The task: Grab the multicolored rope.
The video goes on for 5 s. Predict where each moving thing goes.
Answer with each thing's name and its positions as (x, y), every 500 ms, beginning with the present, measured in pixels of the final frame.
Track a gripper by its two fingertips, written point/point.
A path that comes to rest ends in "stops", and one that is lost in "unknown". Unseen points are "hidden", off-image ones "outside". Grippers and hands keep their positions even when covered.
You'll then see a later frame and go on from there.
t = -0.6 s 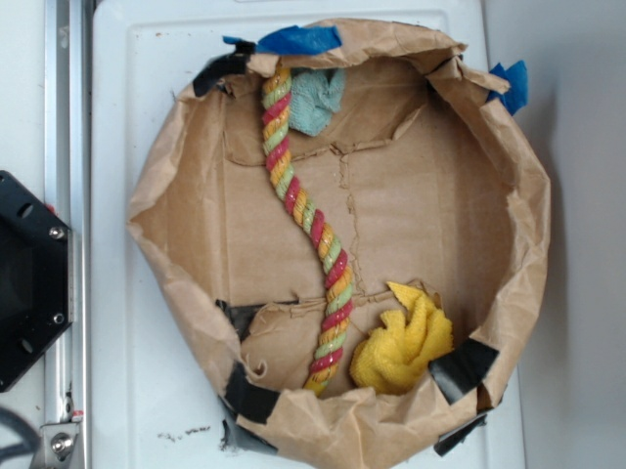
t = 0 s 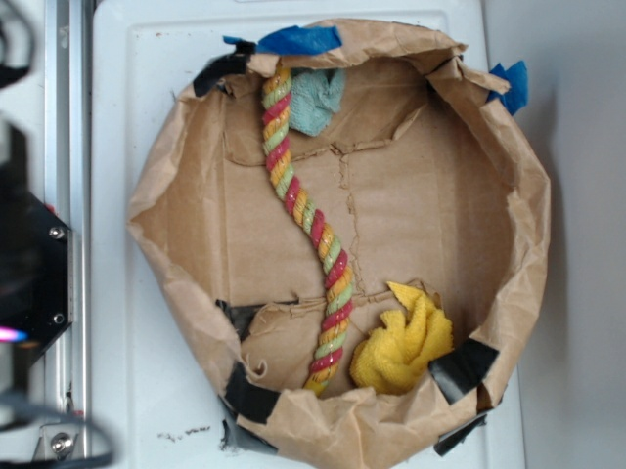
multicolored twisted rope: (312, 225) (312, 225) (312, 225) (312, 225) (312, 225) (309, 229) (304, 236) (298, 243) (327, 212) (358, 173) (366, 154)
robot's right gripper: (36, 202)/(27, 366) (322, 200)/(286, 336) (337, 230)/(260, 315) (358, 153)/(299, 233) (363, 161)/(302, 238) (342, 227)/(278, 284) (330, 244)/(270, 294) (299, 265)/(258, 298) (332, 233)/(305, 257) (379, 172)/(356, 208) (350, 158)/(339, 206)

